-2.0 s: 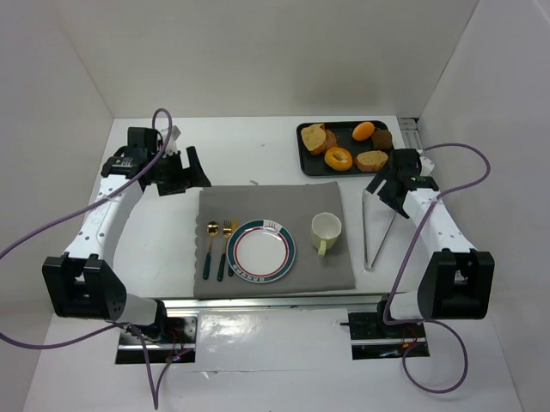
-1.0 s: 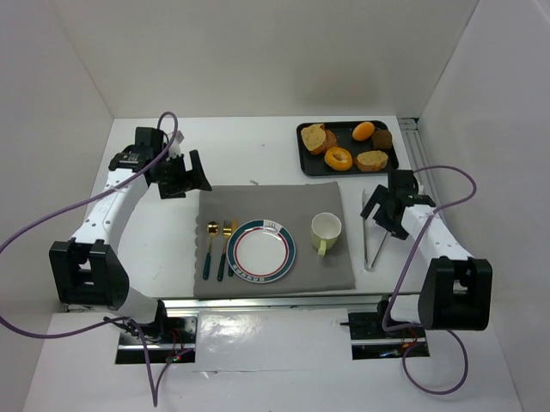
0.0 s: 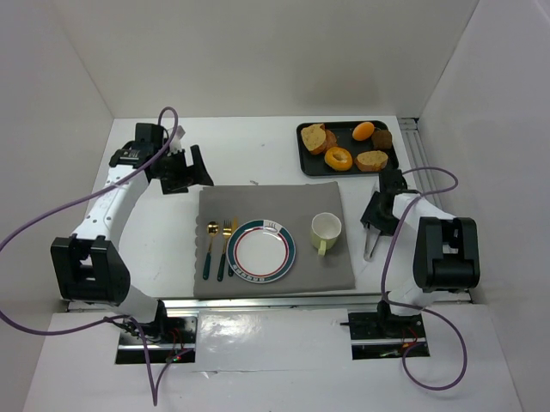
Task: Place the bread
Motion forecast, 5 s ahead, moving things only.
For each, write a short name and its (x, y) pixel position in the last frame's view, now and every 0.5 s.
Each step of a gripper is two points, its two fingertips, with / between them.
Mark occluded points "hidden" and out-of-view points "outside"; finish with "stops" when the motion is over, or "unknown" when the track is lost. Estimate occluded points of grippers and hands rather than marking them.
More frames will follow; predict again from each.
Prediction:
metal tongs: (376, 220) (378, 214) (371, 180) (366, 148) (365, 144) (364, 141) (352, 145) (316, 162) (297, 218) (296, 231) (323, 187)
small oval bread roll: (363, 130) (363, 130) (363, 130) (363, 130) (363, 130) hidden (348, 129) (295, 135) (269, 204) (254, 244) (255, 244)
robot's right gripper: (366, 225)/(382, 233) (373, 221)/(375, 222) (370, 185)/(373, 186) (354, 147)/(364, 153) (355, 142)/(367, 150) (352, 141)/(365, 150) (356, 147)/(363, 152) (315, 162)/(324, 163) (285, 256)/(293, 252) (282, 234)/(298, 226) (321, 160)/(338, 163)

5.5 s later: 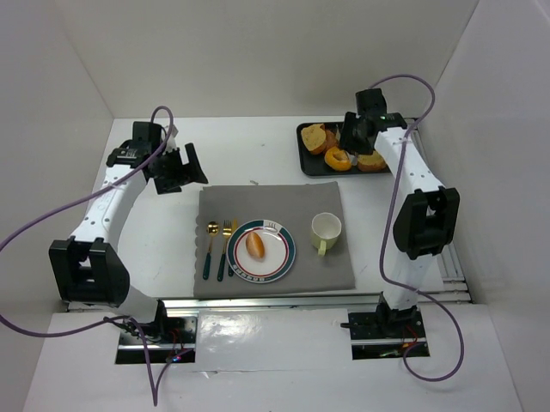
metal tongs: (350, 144) (356, 151) (359, 159) (340, 163) (315, 203) (312, 226) (331, 183) (342, 160) (338, 154) (337, 149) (342, 150)
orange bagel: (339, 159) (340, 158) (341, 157) (311, 150) (281, 201) (278, 235) stops
robot's right gripper: (342, 148)/(357, 151) (348, 169)/(362, 173) (356, 166)/(366, 170) (356, 153)/(364, 155) (304, 223)/(311, 220) (306, 240)/(318, 234) (316, 196)/(334, 192) (338, 168)/(353, 170) (331, 167)/(345, 169) (331, 158)/(342, 160) (340, 158)/(345, 158)

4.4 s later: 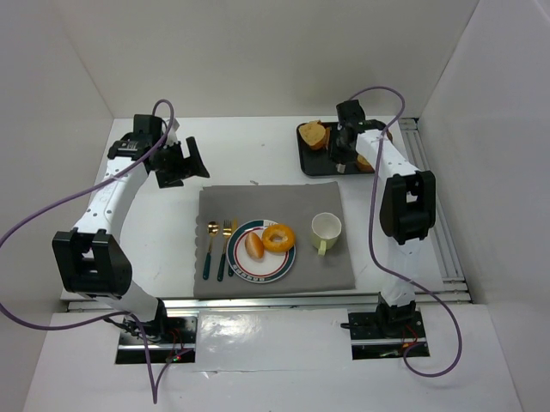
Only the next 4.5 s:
metal tongs: (336, 148) (340, 150) (355, 149) (328, 203) (312, 247) (334, 218) (357, 189) (378, 185) (382, 199) (385, 209)
brown croissant: (328, 137) (333, 136) (350, 123) (301, 185) (264, 238) (262, 241) (260, 244) stops
robot's right gripper: (331, 160)/(343, 161) (337, 158)/(343, 159) (352, 154)/(357, 155) (309, 197)/(314, 195) (304, 259)/(309, 256) (297, 255)/(313, 244) (338, 185)/(358, 186) (379, 192)/(396, 200) (373, 199)/(398, 212) (376, 166)/(402, 181)

